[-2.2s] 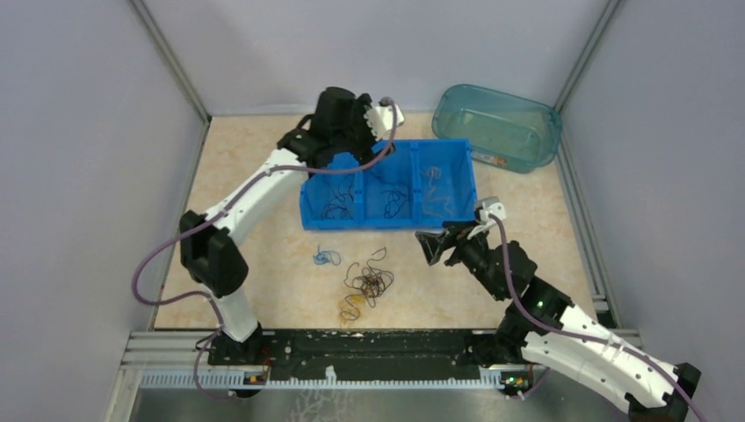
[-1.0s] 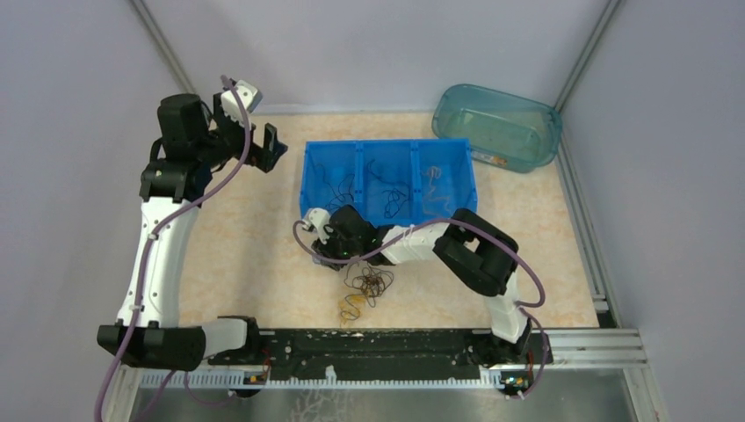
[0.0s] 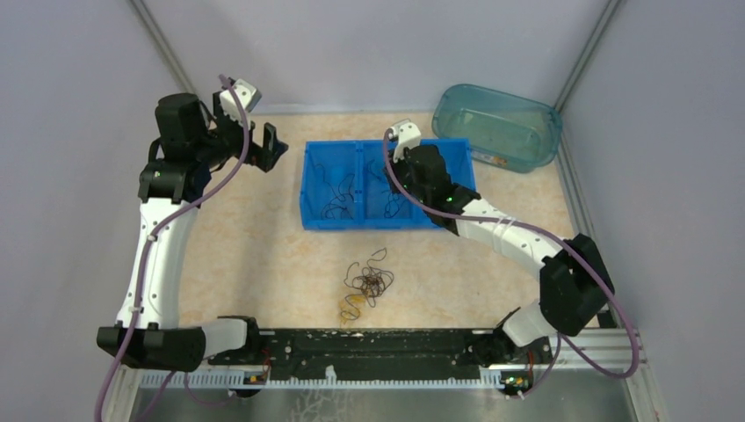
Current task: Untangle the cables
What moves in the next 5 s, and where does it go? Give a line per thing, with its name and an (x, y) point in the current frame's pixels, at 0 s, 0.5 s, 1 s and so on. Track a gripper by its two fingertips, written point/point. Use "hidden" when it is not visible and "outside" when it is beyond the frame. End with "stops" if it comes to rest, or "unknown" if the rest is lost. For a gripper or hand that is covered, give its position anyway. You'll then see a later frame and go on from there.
long dark blue cable: (368, 272) (368, 272) (368, 272) (366, 273) (363, 274) (363, 274) (364, 275) (361, 273) (356, 270) (353, 267) (349, 265)
dark brown cable tangle: (370, 283) (370, 283) (370, 283) (368, 283) (365, 283) (365, 283) (367, 282) (364, 282) (360, 282) (356, 283) (353, 286)
robot's left gripper: (254, 125)/(286, 145) (248, 123)/(281, 142) (269, 149)/(294, 172) (282, 184)/(299, 210) (311, 220)/(319, 249) (330, 243)/(330, 275) (335, 238)/(334, 271) (333, 236)/(332, 271) (332, 236)/(332, 271) (346, 244)/(346, 273) (348, 254)/(348, 265)
robot's right gripper: (384, 169)/(385, 169) (378, 173)/(411, 161) (369, 240)/(393, 222) (377, 289)/(393, 278) (373, 276)/(374, 275) (356, 265)/(356, 265) (376, 256)/(392, 250) (366, 253)/(366, 253) (348, 243)/(348, 243) (336, 233)/(337, 233) (334, 227)/(334, 227)

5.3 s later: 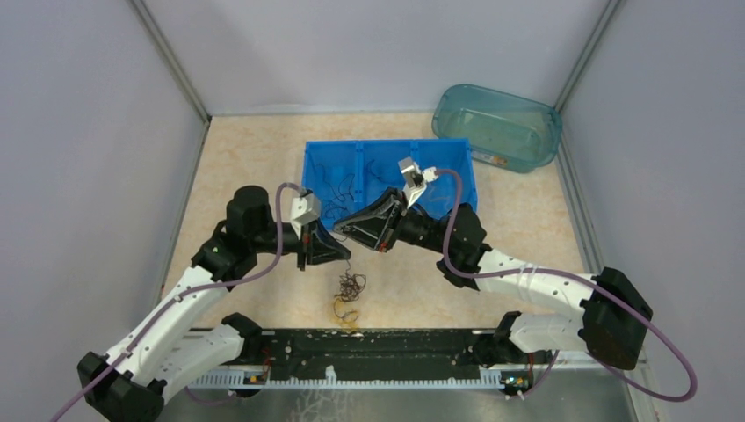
long dark blue cable: (347, 263) (351, 248) (349, 244) (335, 213) (319, 176) (300, 134) (318, 163) (371, 145) (385, 147) (387, 160) (385, 174)
yellow cable: (346, 312) (353, 296) (359, 293) (354, 293) (348, 293) (340, 294) stops
dark brown cable tangle: (350, 288) (350, 272) (350, 274) (352, 277) (354, 280) (358, 284) (366, 280) stops
robot's left gripper: (351, 256)/(351, 256) (349, 234)/(349, 234) (348, 229)/(348, 229) (346, 216)/(346, 216) (328, 167)/(328, 167) (285, 103)/(285, 103) (316, 108)/(316, 108) (364, 115)/(364, 115) (387, 121)/(387, 121) (392, 135)/(392, 135) (374, 153)/(378, 158)
robot's right gripper: (333, 226)/(333, 224) (364, 269)/(371, 236) (334, 250)/(344, 220) (327, 263)/(333, 247) (331, 273)/(337, 259) (335, 278)/(341, 266) (347, 259)/(363, 237) (412, 224)/(441, 220) (429, 221)/(460, 220) (432, 216)/(465, 214) (433, 210)/(468, 207)

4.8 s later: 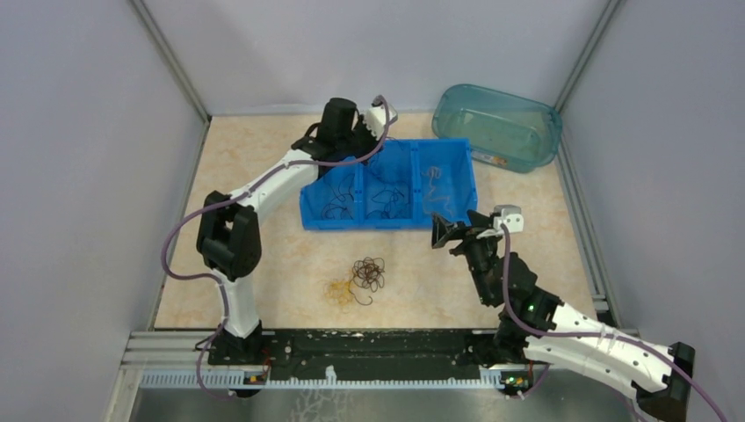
yellow cable: (341, 290) (341, 290) (341, 290) (341, 290) (343, 290) (333, 281) (332, 277) (332, 274) (331, 270) (336, 256) (338, 234)
dark brown cable tangle: (368, 276) (368, 276) (368, 276) (368, 276) (368, 279) (340, 287) (336, 288) (339, 288) (340, 287) (352, 282) (359, 275)
robot's left gripper: (382, 148)/(382, 148) (367, 146)/(383, 168) (344, 147)/(361, 176) (297, 188)/(315, 213) (293, 192)/(311, 218) (310, 224)/(317, 255) (321, 252)/(321, 271) (323, 262)/(323, 262) (325, 247)/(325, 247) (330, 237)/(330, 237) (330, 226)/(330, 226)
robot's right gripper: (433, 212)/(467, 209) (428, 208)/(464, 205) (380, 251)/(403, 235) (347, 286)/(356, 272) (340, 288)/(341, 287) (330, 260)/(330, 260) (330, 262)/(331, 262) (331, 265)/(332, 263) (338, 258)/(349, 235) (321, 252)/(330, 234) (336, 250)/(343, 240)

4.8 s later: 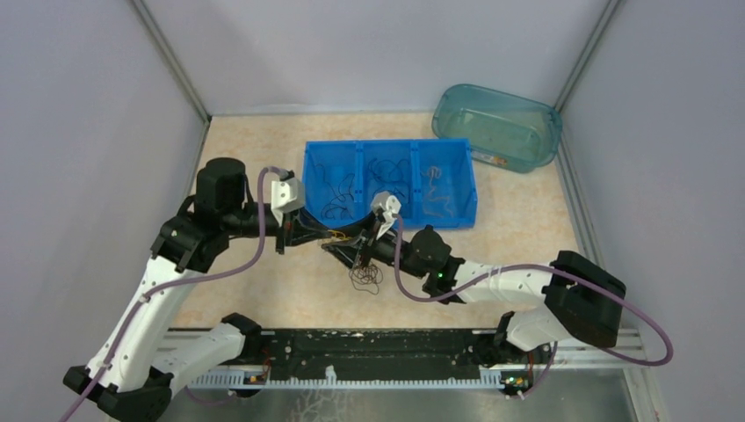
yellow cable: (339, 241) (338, 225) (331, 227) (331, 237) (331, 239) (333, 232) (339, 234) (340, 230) (337, 238) (336, 215) (307, 174)
dark brown cable tangle: (365, 276) (350, 274) (351, 287) stops
robot's left gripper: (332, 234)/(332, 234) (327, 216)/(327, 216) (319, 196)/(319, 196) (326, 222)/(326, 222) (326, 222)/(326, 222) (325, 214)/(325, 214) (326, 213)/(326, 213) (329, 215)/(329, 215) (329, 211)/(329, 211) (318, 187)/(318, 187) (281, 126)/(281, 126)
robot's right gripper: (322, 243)/(329, 231) (352, 267)/(358, 260) (370, 275)/(381, 266) (356, 228)/(374, 206) (340, 234)/(356, 212) (344, 228)/(361, 207) (334, 217)/(351, 198) (330, 204)/(348, 192) (319, 215)/(329, 208) (329, 236)/(335, 232) (327, 251)/(334, 246)

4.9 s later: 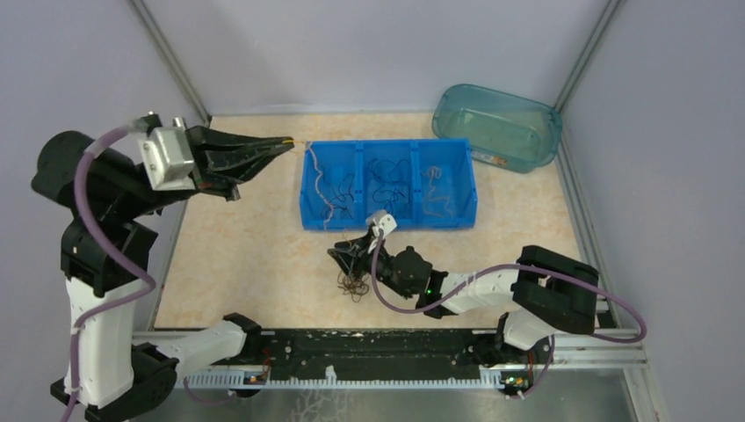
yellow cable: (321, 190) (244, 105) (215, 67) (292, 148) (326, 190) (326, 190) (352, 184) (396, 173) (433, 164) (443, 169) (449, 148)
robot's left gripper: (293, 140)/(293, 140) (204, 60)/(204, 60) (99, 4)/(99, 4) (279, 113)/(279, 113) (310, 163)/(310, 163) (312, 168)/(312, 168) (310, 166)/(310, 166) (311, 176)/(321, 218) (311, 190)/(322, 235) stops
robot's right gripper: (328, 249)/(334, 244) (335, 264)/(341, 258) (345, 279)/(356, 270) (340, 245)/(366, 218) (328, 222)/(354, 187) (308, 247)/(321, 208) (312, 225)/(314, 220) (366, 167)/(366, 166) (419, 144)/(420, 144) (438, 141)/(438, 141) (432, 139)/(432, 139)

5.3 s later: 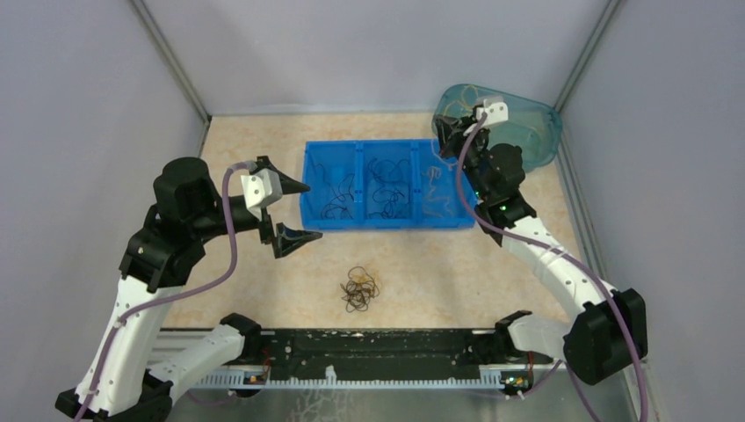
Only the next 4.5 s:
yellow cable: (453, 135) (444, 157) (443, 168) (446, 163) (447, 156) (443, 171) (440, 187) stops
robot's left gripper: (310, 190)/(322, 233) (310, 189)/(321, 232) (308, 189)/(321, 232) (308, 189)/(321, 232) (308, 188)/(320, 231) (307, 188)/(320, 232) (307, 189)/(319, 232) (308, 188)/(320, 232) (315, 209)/(324, 248) (314, 224)/(321, 263)
robot's right gripper: (436, 116)/(437, 116) (436, 125)/(437, 125) (436, 158)/(437, 158) (437, 129)/(437, 129) (436, 128)/(436, 128) (429, 147)/(430, 147) (432, 173)/(434, 174) (434, 159)/(446, 161) (387, 215)/(402, 208) (371, 278)/(378, 271)

